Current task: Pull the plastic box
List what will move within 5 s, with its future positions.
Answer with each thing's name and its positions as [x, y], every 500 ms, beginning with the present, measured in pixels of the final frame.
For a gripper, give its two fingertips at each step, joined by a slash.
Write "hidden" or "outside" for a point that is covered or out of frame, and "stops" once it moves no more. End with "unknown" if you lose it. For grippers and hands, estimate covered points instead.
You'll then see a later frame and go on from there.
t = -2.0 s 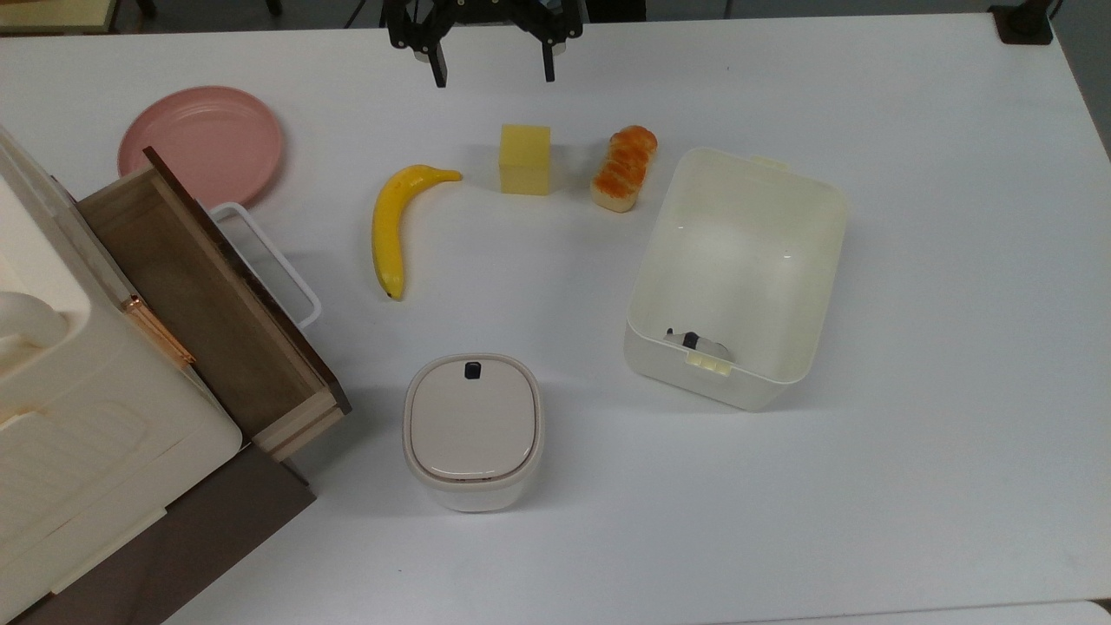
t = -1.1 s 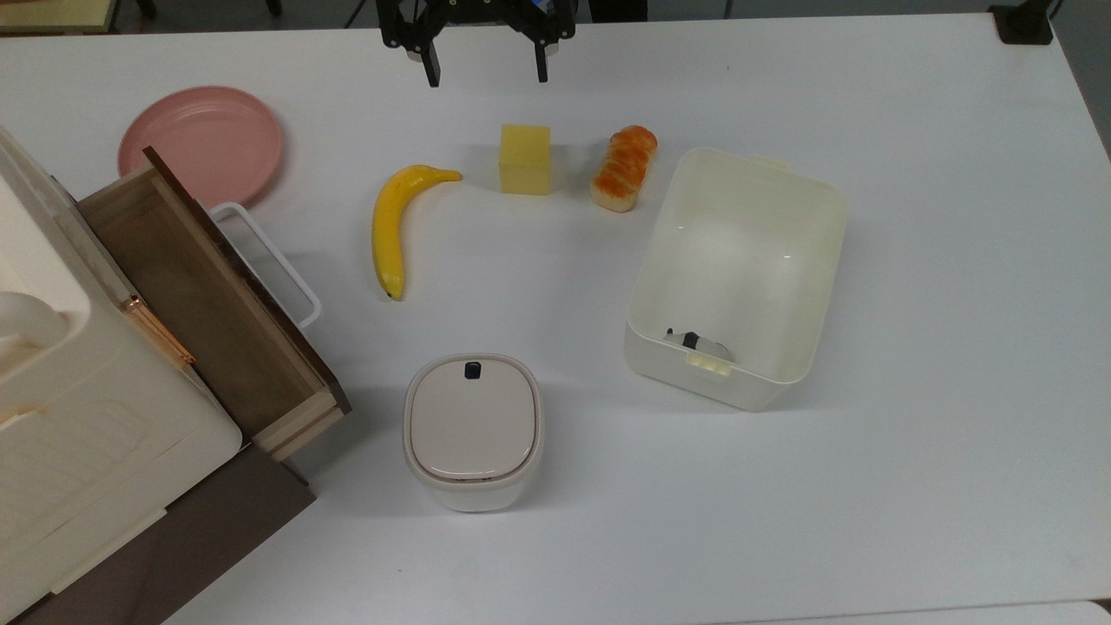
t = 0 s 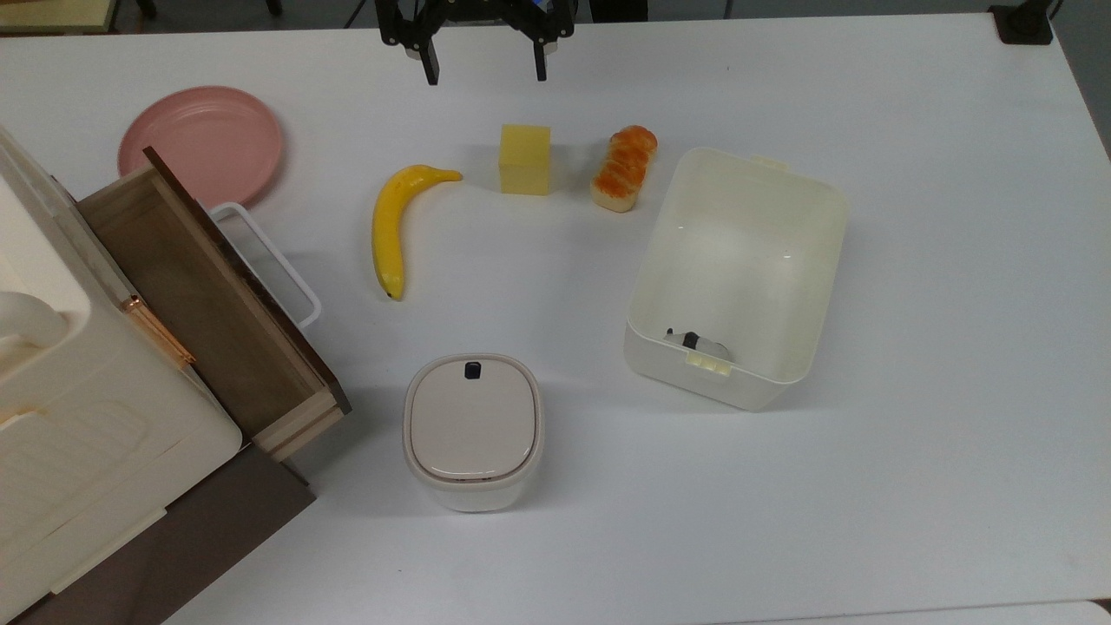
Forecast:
gripper: [439, 77]/[537, 73] [442, 79]/[539, 77] [490, 113]/[582, 117] [589, 179]/[678, 187] [610, 201]/[698, 204] [626, 220]/[699, 181] [652, 240]/[700, 190] [658, 256]/[694, 200] [678, 252]/[709, 195] [670, 260]/[695, 203] [663, 263]/[687, 206]

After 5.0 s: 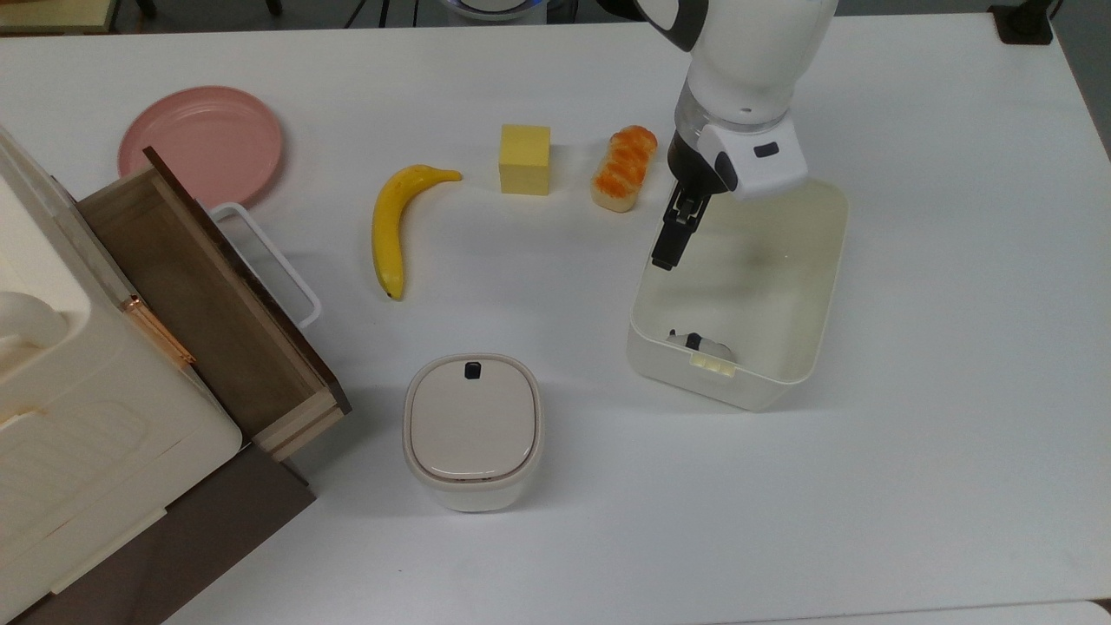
translucent white plastic box: [738, 278] [729, 278] [709, 276] [684, 273] [657, 268] [637, 264] stops
gripper: [664, 263]/[688, 206] [650, 267]/[675, 211] [626, 271]/[654, 215] [600, 256]/[630, 202] [571, 255]/[602, 201] [548, 258]/[579, 202] [556, 234]/[625, 206] [502, 142]/[593, 156] [423, 118]/[512, 137] [412, 108]/[502, 126] [435, 92]/[527, 104]

